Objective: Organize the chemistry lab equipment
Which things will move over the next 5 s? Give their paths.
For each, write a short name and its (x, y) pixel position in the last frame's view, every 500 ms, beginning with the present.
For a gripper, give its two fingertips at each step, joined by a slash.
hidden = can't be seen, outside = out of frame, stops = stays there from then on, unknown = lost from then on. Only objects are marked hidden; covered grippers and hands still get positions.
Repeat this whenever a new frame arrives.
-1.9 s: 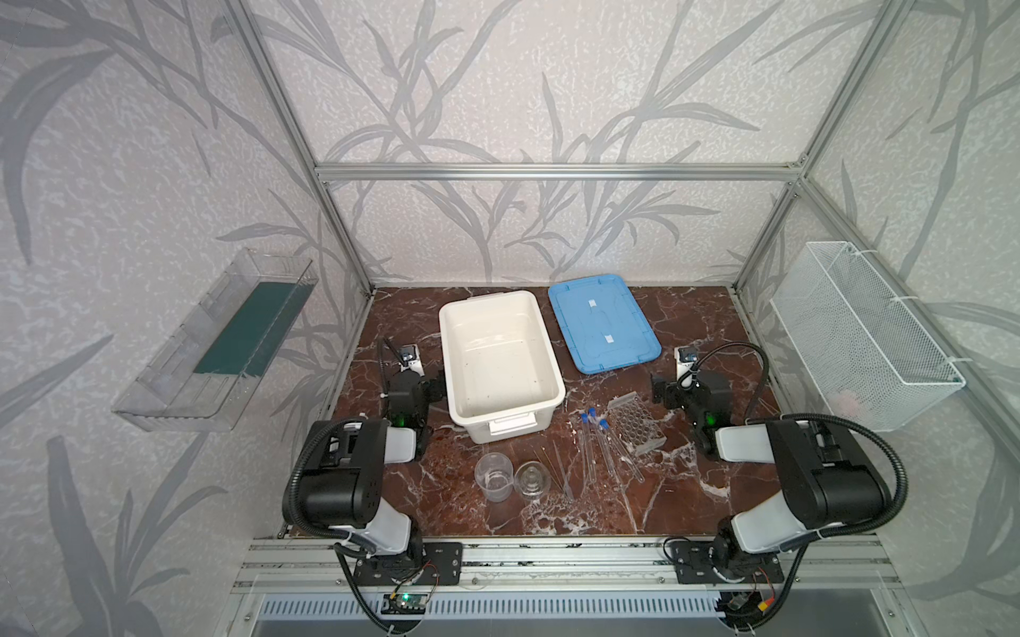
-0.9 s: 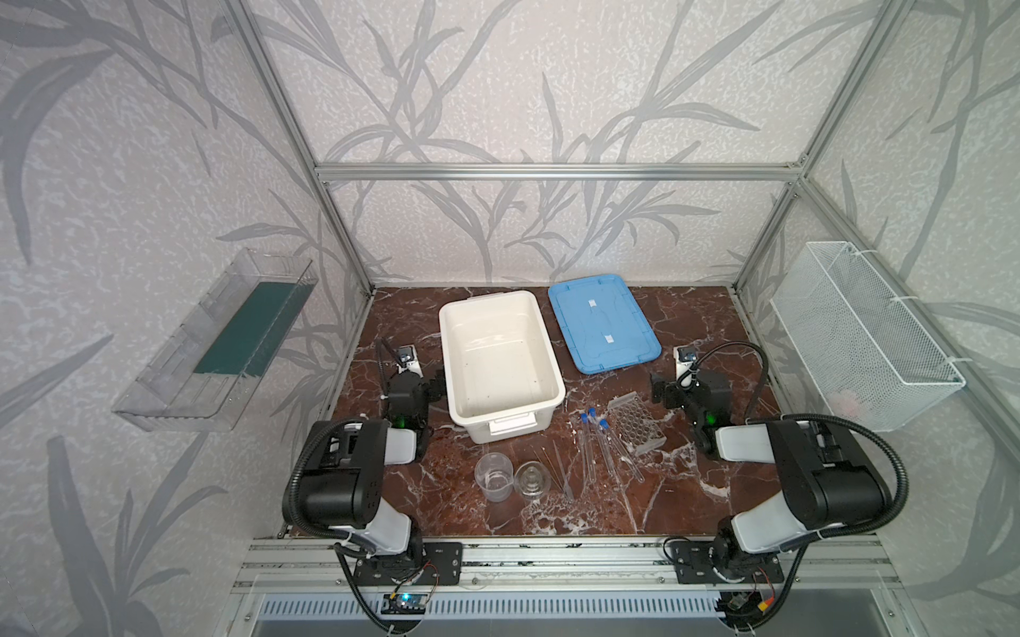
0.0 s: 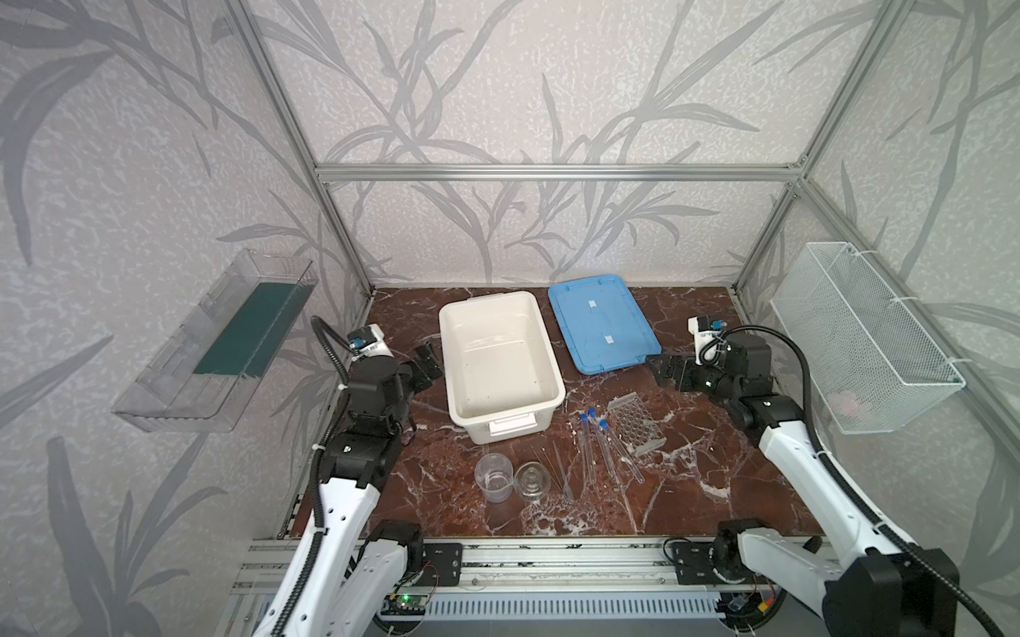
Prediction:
robot's left gripper: (393, 360)/(430, 341) (520, 406)/(549, 411) (588, 442)/(610, 450) (580, 438)/(595, 444) (553, 421)/(567, 427) (593, 436)/(602, 438) (593, 449)/(603, 450) (588, 454)/(597, 456) (589, 450)/(600, 452) (592, 448)/(605, 450) (586, 449)/(596, 451)
robot's right gripper: (646, 358)/(678, 357) (640, 386)/(664, 384) (641, 401)/(666, 399) (642, 404)/(667, 402) (642, 404)/(667, 402) (643, 406)/(668, 406) stops

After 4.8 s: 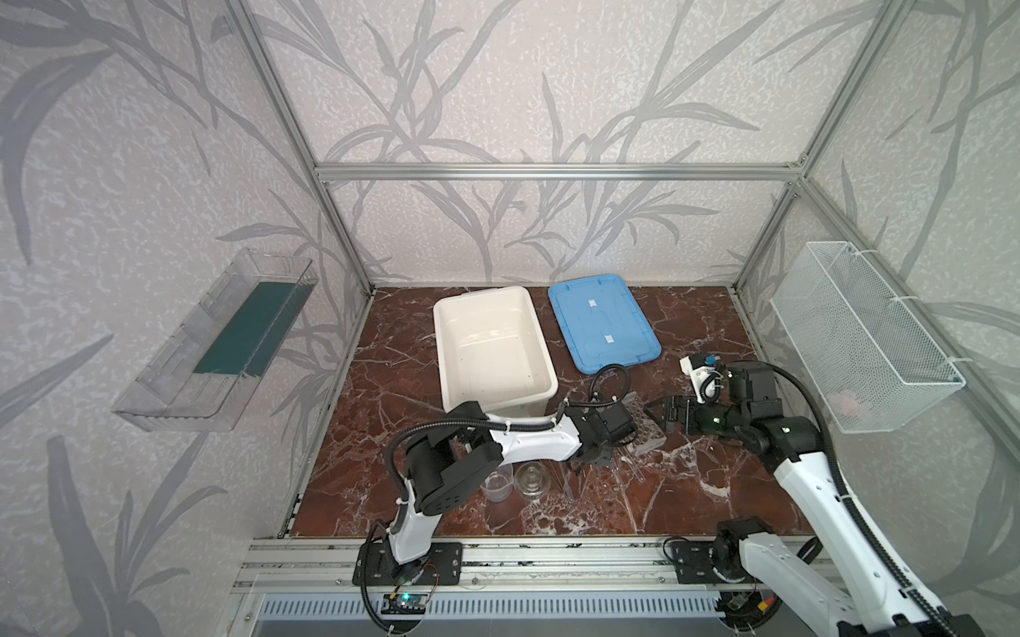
first blue-capped test tube: hidden hidden hidden hidden (599, 417) (617, 416) (617, 416) (617, 416) (618, 416) (652, 398) (650, 385)
robot's left gripper: (589, 449)/(599, 451) (583, 451)/(594, 453) (584, 450)/(590, 451) (587, 439)/(592, 440) (597, 427)/(601, 429) (616, 424)/(619, 427) (619, 425)/(622, 428) (620, 427)/(623, 429) (616, 425)/(628, 433) (609, 410)/(647, 414) (608, 417)/(646, 416)
robot's right gripper: (644, 408)/(672, 409) (645, 409)/(673, 410) (645, 409)/(673, 410) (645, 410)/(672, 410) (640, 395)/(663, 395) (614, 395)/(632, 394) (618, 394)/(627, 394) (620, 398)/(625, 399) (623, 399)/(627, 400) (651, 374)/(656, 373) (648, 356)/(654, 354)

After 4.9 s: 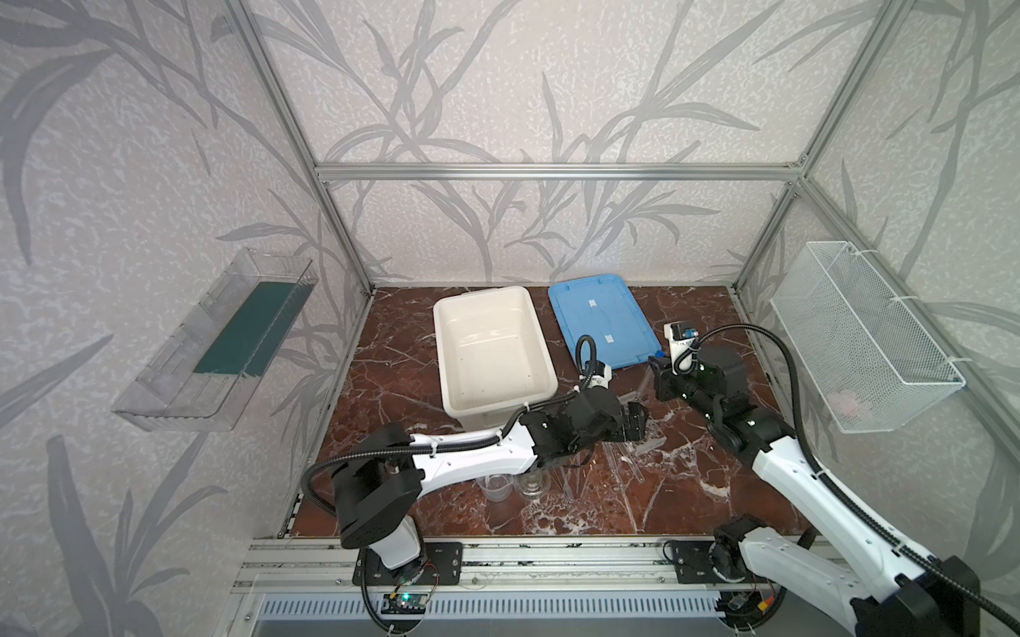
second blue-capped test tube: (602, 440) (602, 440) (602, 440) (602, 440) hidden hidden hidden hidden hidden hidden (617, 424)
robot's left gripper: (609, 412)/(647, 412) (604, 420)/(642, 417) (604, 422)/(641, 419) (599, 424)/(636, 421) (593, 445)/(620, 447) (599, 450)/(618, 452) (589, 454)/(600, 457) (588, 454)/(594, 455) (585, 451)/(590, 452) (603, 444)/(607, 446) (614, 445)/(618, 448)
robot's right gripper: (650, 358)/(656, 357) (642, 361)/(648, 360) (640, 367)/(646, 366) (632, 375)/(658, 370) (654, 385)/(694, 383) (657, 408)/(696, 407) (656, 414)/(695, 412) (656, 414)/(695, 412) (653, 415)/(690, 413) (644, 397)/(671, 400) (620, 396)/(640, 397)

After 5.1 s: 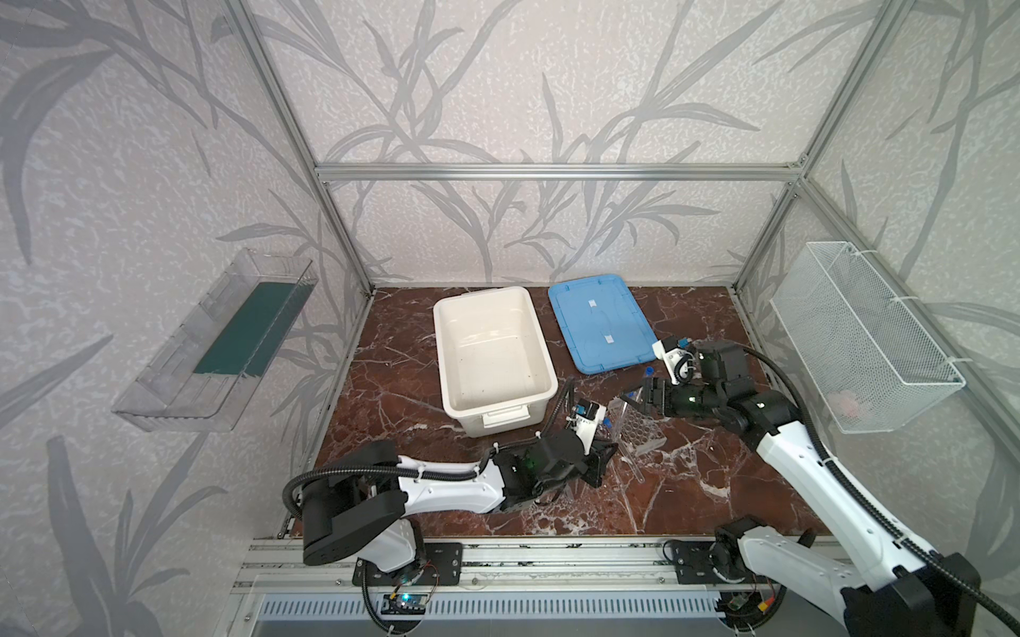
second blue-capped test tube: (617, 424) (618, 424) (620, 424) (622, 424) (642, 409) (658, 399) (656, 401) (654, 404) stops
robot's left gripper: (614, 444)/(618, 446) (616, 442)/(620, 445) (617, 444)/(621, 447) (606, 436)/(636, 453) (610, 423)/(649, 427) (606, 439)/(646, 442) (605, 438)/(644, 440) (603, 438)/(642, 439) (604, 434)/(638, 435) (607, 441)/(630, 443) (613, 445)/(631, 446)
robot's right gripper: (620, 395)/(639, 396) (616, 392)/(626, 393) (617, 401)/(622, 402) (624, 398)/(628, 398) (660, 387)/(666, 386) (655, 372)/(660, 371) (651, 375)/(656, 374) (647, 379)/(656, 377) (648, 378)/(686, 376) (677, 410)/(716, 414) (673, 419)/(711, 424)

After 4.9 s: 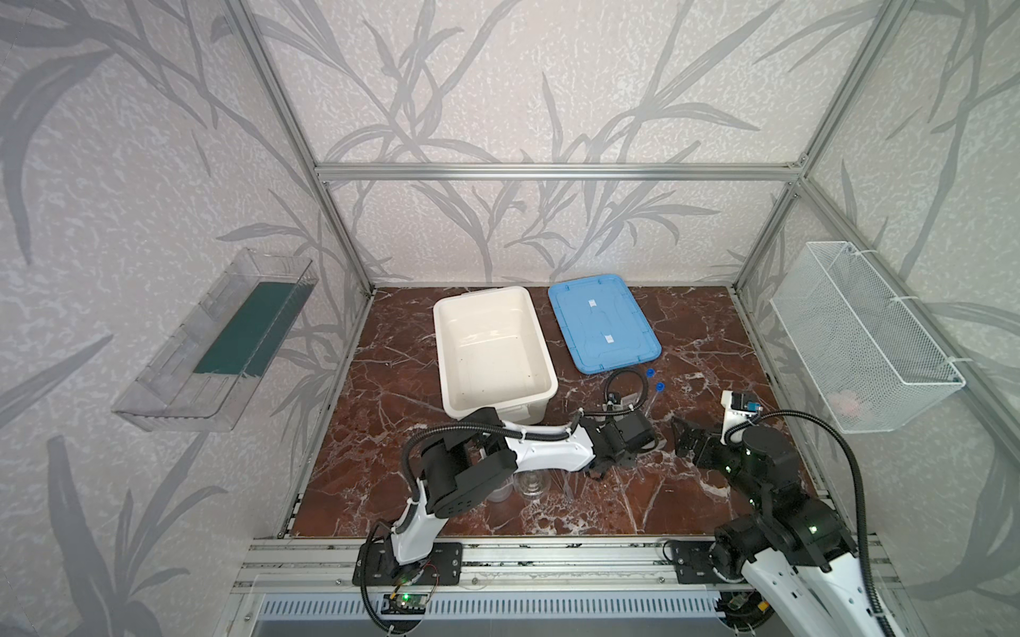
third blue-capped test tube: (622, 451) (622, 451) hidden hidden hidden (610, 450) (611, 444) (620, 440) (624, 438) (626, 438) (659, 430)
robot's left gripper: (611, 446)/(631, 447) (615, 446)/(631, 447) (604, 453)/(619, 455) (604, 474)/(618, 477) (602, 477)/(609, 479) (599, 469)/(605, 471) (598, 467)/(603, 469) (609, 467)/(613, 470) (613, 466)/(616, 468) (611, 466)/(620, 472) (613, 447)/(643, 462)
robot's right gripper: (673, 419)/(711, 424) (672, 420)/(711, 423) (673, 419)/(712, 423) (674, 419)/(713, 423) (673, 419)/(712, 423) (649, 423)/(683, 419) (637, 422)/(667, 420) (625, 415)/(646, 419) (622, 413)/(631, 415) (623, 412)/(627, 413) (653, 403)/(657, 403)

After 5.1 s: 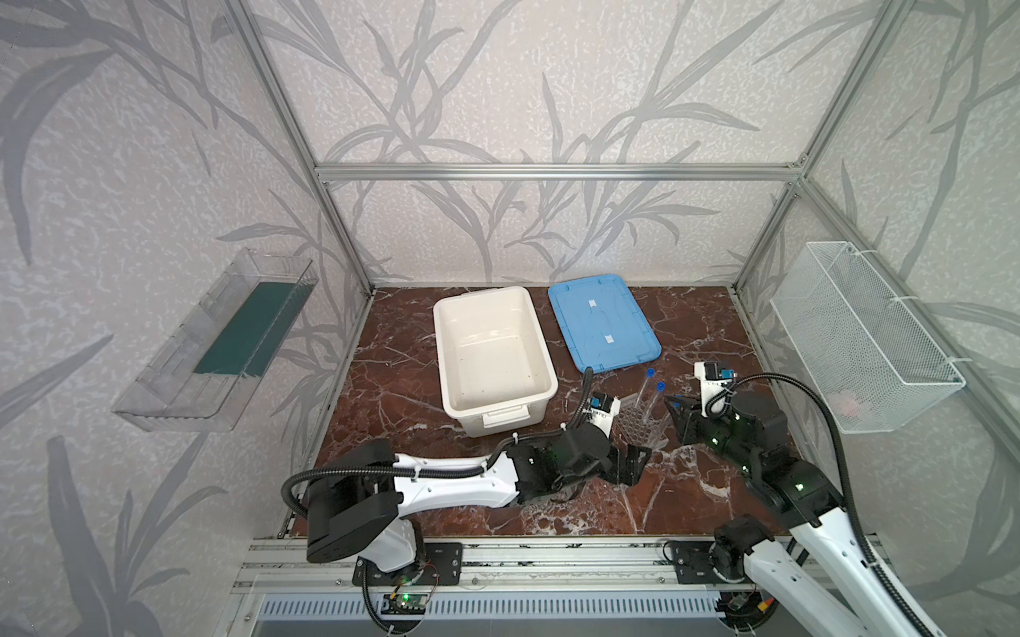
robot's left gripper: (615, 440)/(650, 453) (609, 452)/(647, 461) (613, 453)/(652, 463) (609, 455)/(648, 463) (581, 437)/(613, 446) (511, 333)/(544, 339) (429, 343)/(464, 338) (435, 360)/(453, 355) (445, 371)/(449, 369) (465, 377)/(468, 373) (467, 373)/(469, 369)
robot's right gripper: (664, 398)/(669, 398) (670, 388)/(676, 387) (668, 385)/(674, 384) (662, 395)/(679, 394) (669, 399)/(710, 402) (663, 397)/(701, 394) (612, 405)/(646, 387) (600, 410)/(633, 392) (597, 409)/(630, 392) (585, 403)/(618, 390) (561, 395)/(591, 387)

